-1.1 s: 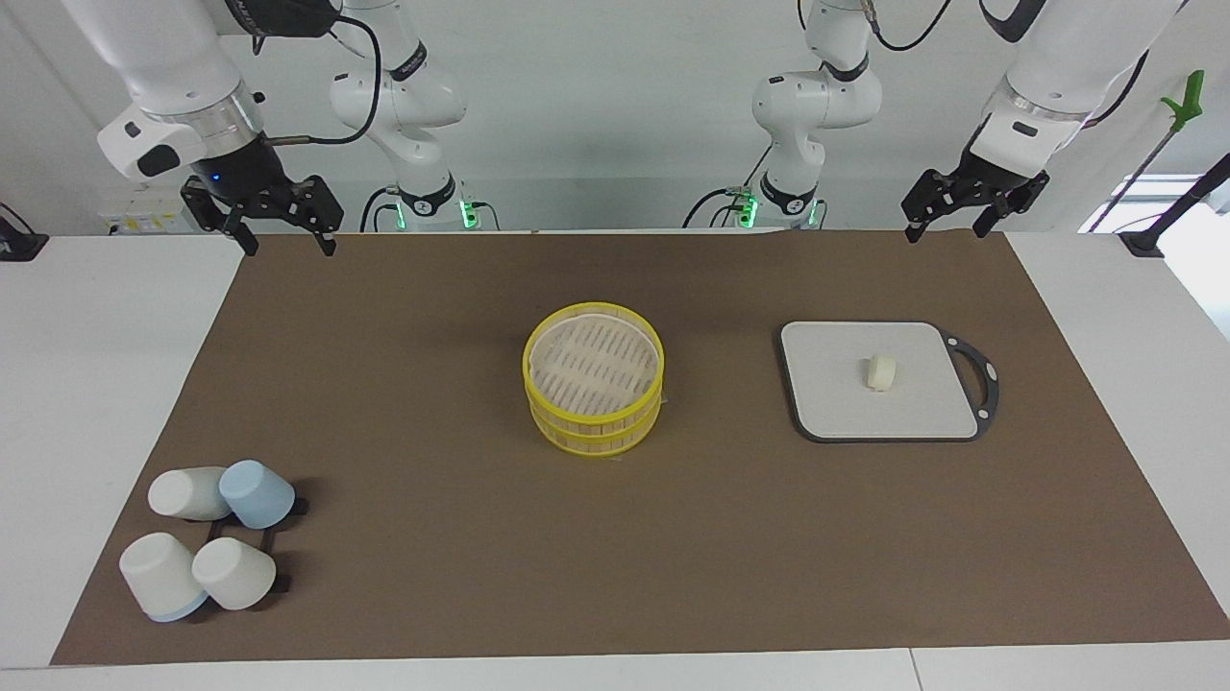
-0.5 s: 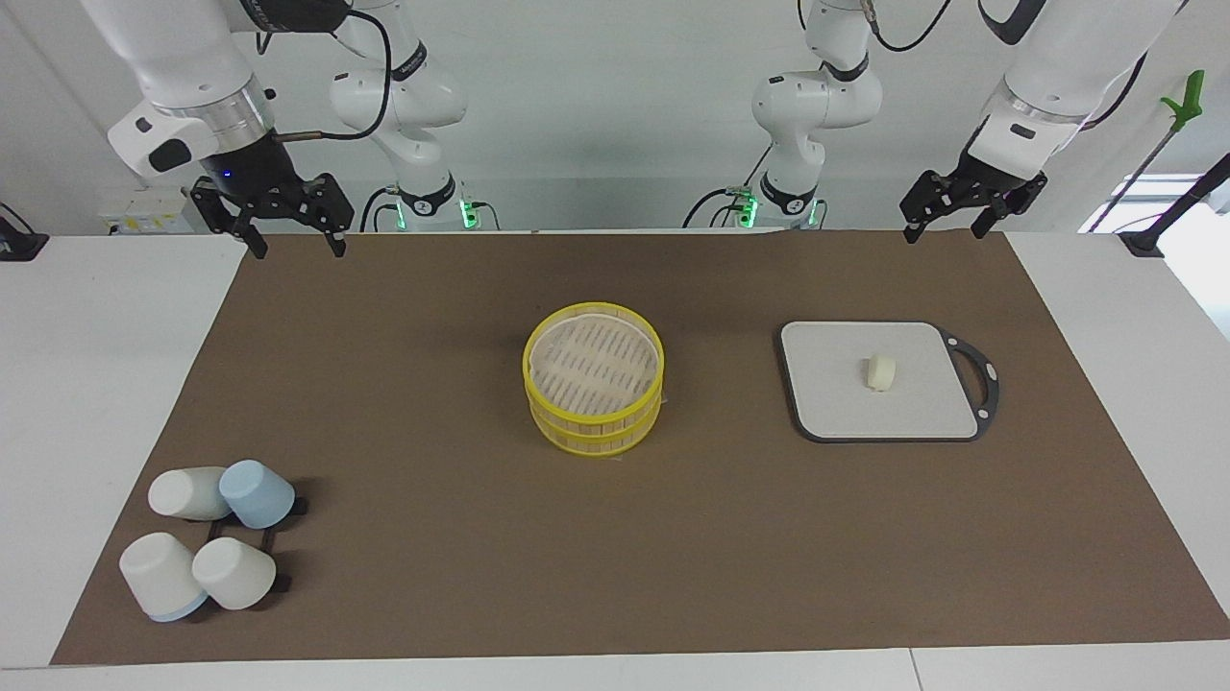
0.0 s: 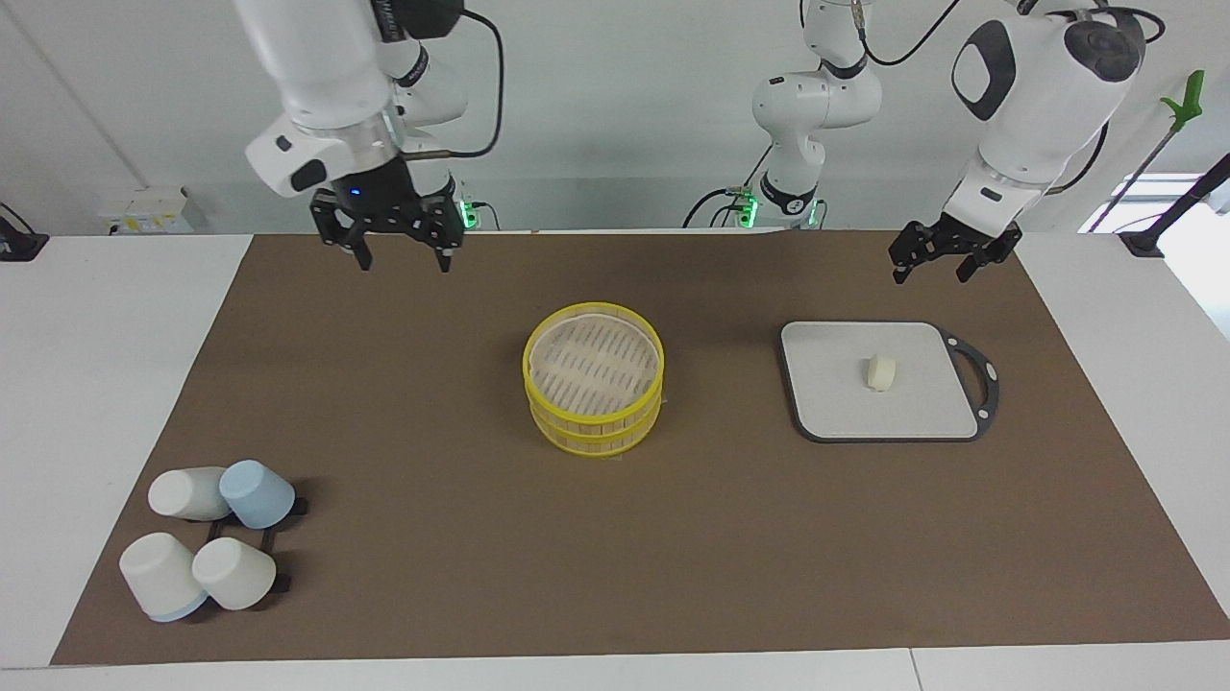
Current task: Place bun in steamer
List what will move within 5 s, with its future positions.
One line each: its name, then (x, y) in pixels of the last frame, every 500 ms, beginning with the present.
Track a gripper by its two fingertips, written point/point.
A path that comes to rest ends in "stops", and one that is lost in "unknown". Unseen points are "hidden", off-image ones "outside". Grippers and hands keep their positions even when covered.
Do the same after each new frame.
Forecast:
yellow-rimmed steamer lid: (594, 367) (594, 367) (594, 367) (594, 367) (593, 366) (572, 361) (463, 353) (362, 357) (326, 370) (321, 372) (397, 360)
small white bun: (880, 372) (880, 372) (880, 372) (884, 374) (889, 372) (891, 351) (840, 315) (747, 323) (634, 369) (611, 378) (611, 378)
robot's left gripper: (902, 281)/(961, 279) (878, 338)/(930, 343) (865, 367)/(915, 372) (872, 377)/(897, 379) (880, 377)/(890, 379) (883, 354)/(894, 354) (802, 314)/(814, 311) (633, 341)/(643, 337) (604, 384)/(613, 380) (593, 391)/(627, 378) (665, 366)/(714, 344)
robot's right gripper: (369, 265)/(441, 267) (586, 315)/(650, 320) (634, 344)/(692, 347) (634, 358)/(680, 360) (652, 361)/(664, 362) (652, 360)/(658, 361) (505, 344)/(511, 344) (400, 352)/(407, 352) (401, 358)/(408, 358) (402, 356)/(409, 355) (432, 353)/(440, 352)

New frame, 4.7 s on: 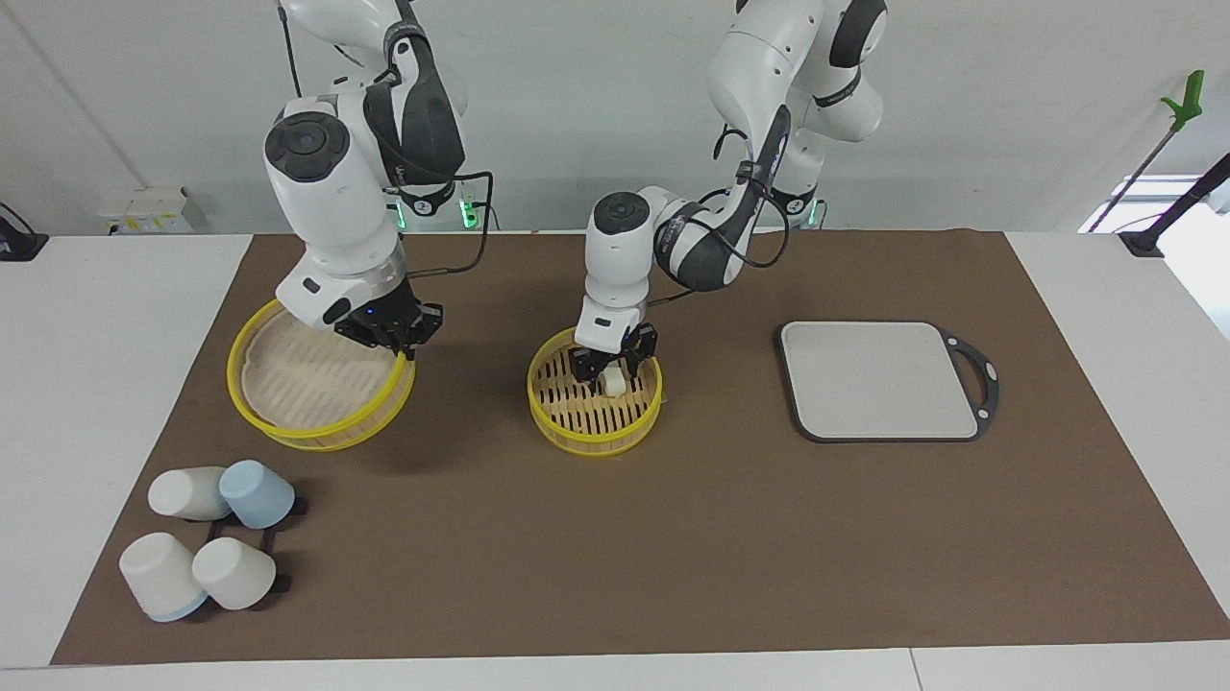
yellow-rimmed steamer lid: (321, 372) (446, 353) (534, 358) (594, 366) stops
robot's left gripper: (595, 388)/(640, 370) (732, 344)/(783, 323) (874, 283)/(932, 273) (893, 251)/(952, 243) (897, 256)/(957, 249) stops
robot's right gripper: (404, 355)/(411, 355) (490, 339)/(499, 339) (629, 364)/(635, 364) (666, 369)/(671, 369) (663, 379)/(668, 379) (659, 372)/(664, 372) (661, 371)/(666, 371) (641, 369)/(680, 371) (554, 359)/(617, 363) (386, 266)/(457, 270) (296, 240)/(369, 241)

